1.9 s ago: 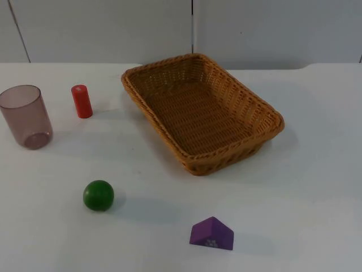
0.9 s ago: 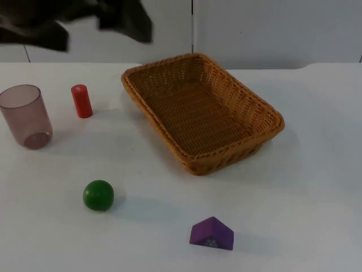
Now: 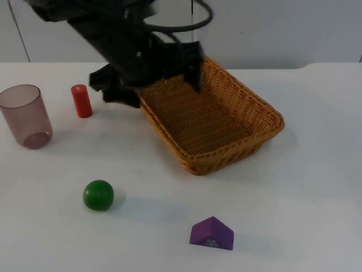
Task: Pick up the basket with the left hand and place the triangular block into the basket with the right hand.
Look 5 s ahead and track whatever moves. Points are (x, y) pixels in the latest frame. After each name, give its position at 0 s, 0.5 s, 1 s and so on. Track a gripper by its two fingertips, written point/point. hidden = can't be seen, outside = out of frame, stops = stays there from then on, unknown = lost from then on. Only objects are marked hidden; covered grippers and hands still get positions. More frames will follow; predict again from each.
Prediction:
brown wicker basket: (202, 113) (205, 113) (209, 113) (212, 112) (225, 90) (237, 69) (204, 72) (128, 73) (118, 55) (124, 48) (128, 45)
robot's left gripper: (149, 109)/(197, 93) (136, 144)/(176, 122) (161, 135)/(195, 116) (177, 135)/(182, 131) (177, 141)/(183, 138) (195, 97)/(202, 95) (154, 55)/(162, 52) (66, 66)/(74, 62) (59, 45)/(67, 40) (61, 44)/(69, 38) (70, 37)/(77, 31)
robot's right gripper: outside outside outside outside outside outside outside outside outside (258, 234)/(272, 186) (219, 215)/(232, 173)

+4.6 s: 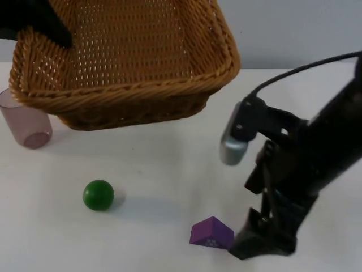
brown wicker basket: (125, 47) (129, 44) (131, 45) (133, 42) (136, 40) (136, 40) (136, 40) (165, 60) (194, 80) (222, 100) (225, 105)
purple triangular block: (212, 234) (212, 234) (212, 234) (212, 234) (211, 234) (208, 234) (205, 234) hidden hidden hidden (272, 11)
robot's left gripper: (66, 41)/(73, 35) (70, 37)/(77, 31) (71, 38)/(78, 32) (73, 36)/(80, 30) (76, 34)/(83, 27) (76, 34)/(83, 27) (76, 34)/(83, 27) (76, 34)/(83, 27) (80, 35)/(87, 29) (162, 101)/(169, 97) (167, 111)/(174, 107)
robot's right gripper: (247, 236)/(261, 189) (216, 221)/(228, 177) (217, 248)/(224, 200) (216, 242)/(222, 194) (214, 241)/(221, 195) (211, 227)/(214, 211) (206, 227)/(210, 211) (215, 209)/(226, 198) (318, 118)/(333, 112) outside outside

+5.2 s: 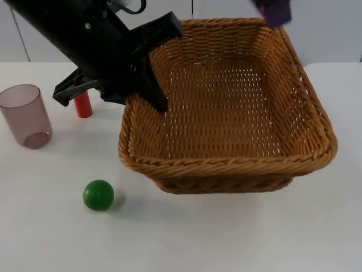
brown wicker basket: (226, 107) (226, 107) (226, 107) (226, 107) (225, 103) (224, 99) (224, 110) (224, 121) (225, 133) (224, 140) (226, 141)
purple triangular block: (272, 11) (247, 73) (238, 88) (229, 104) (226, 103) (224, 99) (224, 111) (224, 123) (224, 135) (224, 142) (226, 143)
robot's left gripper: (167, 111)/(174, 107) (167, 111)/(174, 107) (167, 111)/(174, 107) (167, 111)/(174, 106) (167, 111)/(174, 106) (166, 106)/(174, 101) (179, 118)/(185, 114) (190, 141)/(195, 138) (183, 139)/(188, 136) (182, 147)/(187, 145) (170, 155)/(197, 140)
robot's right gripper: outside (245, 51)/(263, 44) (227, 77)/(244, 68) (217, 85)/(256, 64) (215, 41)/(267, 18) outside outside outside outside outside outside

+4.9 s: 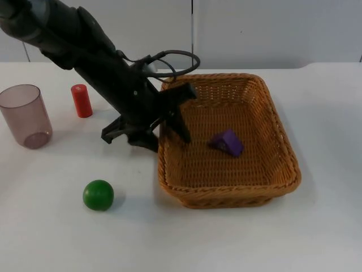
robot's left gripper: (176, 153)/(193, 143) (152, 136)/(197, 119) (92, 68)/(147, 59) outside outside outside outside stops

